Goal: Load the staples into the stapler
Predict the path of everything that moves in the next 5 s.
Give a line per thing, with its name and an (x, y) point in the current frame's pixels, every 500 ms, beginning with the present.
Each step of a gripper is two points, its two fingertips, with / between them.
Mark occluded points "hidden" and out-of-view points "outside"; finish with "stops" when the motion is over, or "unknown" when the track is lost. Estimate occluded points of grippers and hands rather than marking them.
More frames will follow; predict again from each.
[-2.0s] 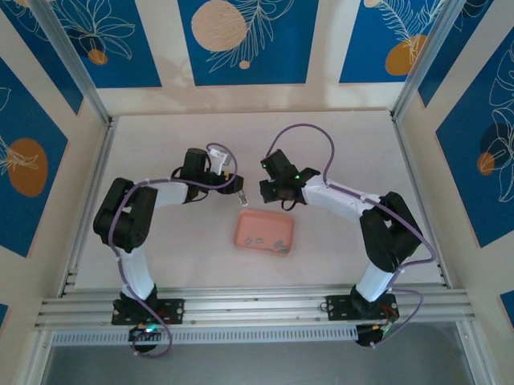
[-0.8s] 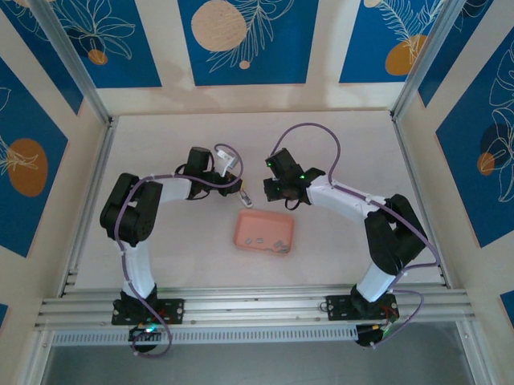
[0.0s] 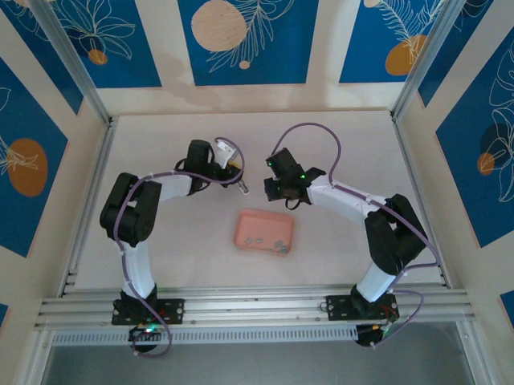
robot's left gripper: (239, 168)/(244, 171) (227, 165)/(241, 172) (201, 187)/(219, 189) (194, 191)/(212, 191) (194, 191)/(212, 191) (194, 190)/(213, 190) (195, 190)/(214, 189) stops
robot's right gripper: (271, 188)/(274, 187) (266, 182)/(269, 182) (249, 180)/(252, 179) (241, 179)/(244, 178) (240, 184)/(243, 182) (240, 184)/(243, 183) (240, 184)/(243, 182) (242, 186)/(245, 185) (243, 179)/(245, 178) (244, 185)/(246, 183) (242, 185)/(245, 184)

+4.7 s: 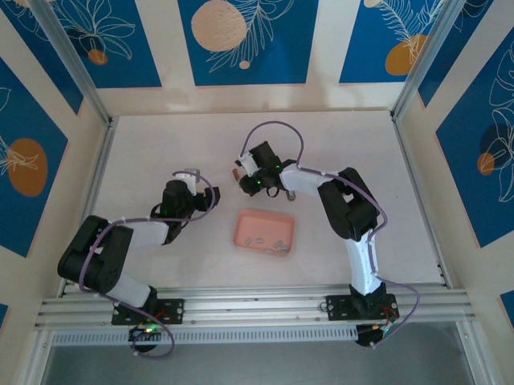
robot's right gripper: (243, 185)/(245, 184) (242, 185)/(244, 183) (241, 184)/(244, 183) (242, 185)/(245, 183) (243, 185)/(245, 183) (244, 185)/(246, 184) (244, 186)/(246, 184) (243, 187)/(246, 185) (242, 189)/(247, 185) (246, 177)/(252, 174) (243, 181)/(250, 180)

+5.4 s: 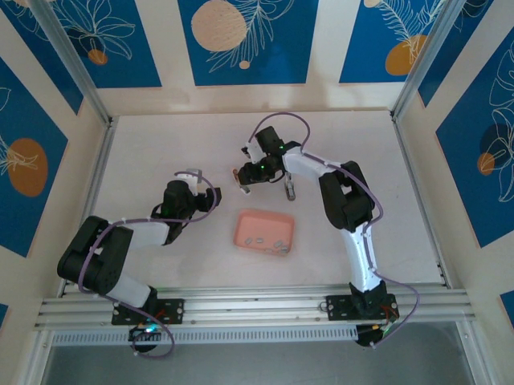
robot's left gripper: (200, 187)/(218, 189) (200, 187)/(218, 189) (200, 187)/(218, 189) (200, 187)/(218, 189) (200, 187)/(218, 189) (200, 187)/(218, 189) (211, 172)/(229, 174) (229, 165)/(243, 166) (241, 169)/(252, 172) (240, 178)/(252, 184) (215, 181)/(232, 185)
robot's right gripper: (240, 182)/(247, 181) (242, 187)/(247, 186) (241, 189)/(248, 188) (240, 182)/(247, 181) (241, 185)/(247, 184) (242, 188)/(248, 187) (252, 174)/(260, 173) (263, 178)/(272, 177) (266, 179)/(274, 178) (259, 178)/(267, 178) (242, 180)/(248, 180)

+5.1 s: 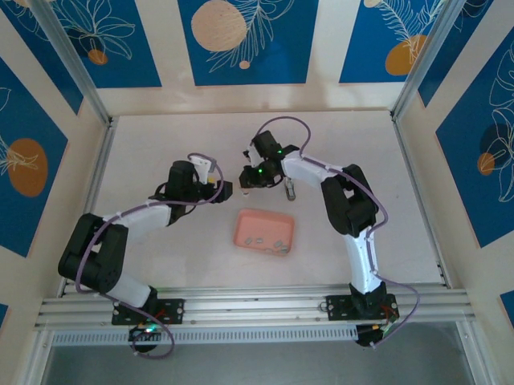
robot's left gripper: (213, 181)/(231, 185) (213, 181)/(230, 185) (215, 171)/(233, 175) (223, 165)/(239, 168) (280, 159)/(293, 166) (296, 170)/(307, 176) (297, 181)/(305, 188) (283, 177)/(293, 186) (266, 175)/(279, 184) (262, 173)/(275, 182) (211, 159)/(234, 166)
robot's right gripper: (242, 185)/(246, 185) (243, 188)/(247, 187) (239, 177)/(245, 176) (247, 186)/(254, 185) (305, 181)/(314, 183) (324, 185)/(333, 189) (321, 187)/(329, 191) (304, 184)/(310, 187) (289, 187)/(293, 189) (289, 186)/(296, 189) (315, 164)/(325, 166)

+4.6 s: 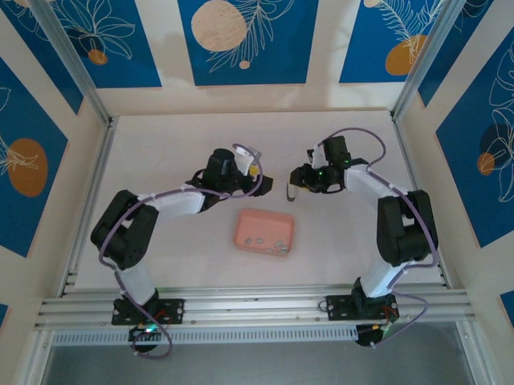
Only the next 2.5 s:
robot's left gripper: (258, 171)/(273, 179) (196, 159)/(222, 165) (145, 193)/(176, 192) (153, 192)/(182, 194) (144, 180)/(173, 179) (148, 183)/(176, 182)
robot's right gripper: (290, 182)/(297, 185) (322, 162)/(334, 165) (339, 176)/(363, 182) (334, 181)/(358, 184) (323, 179)/(347, 178) (323, 178)/(347, 177)

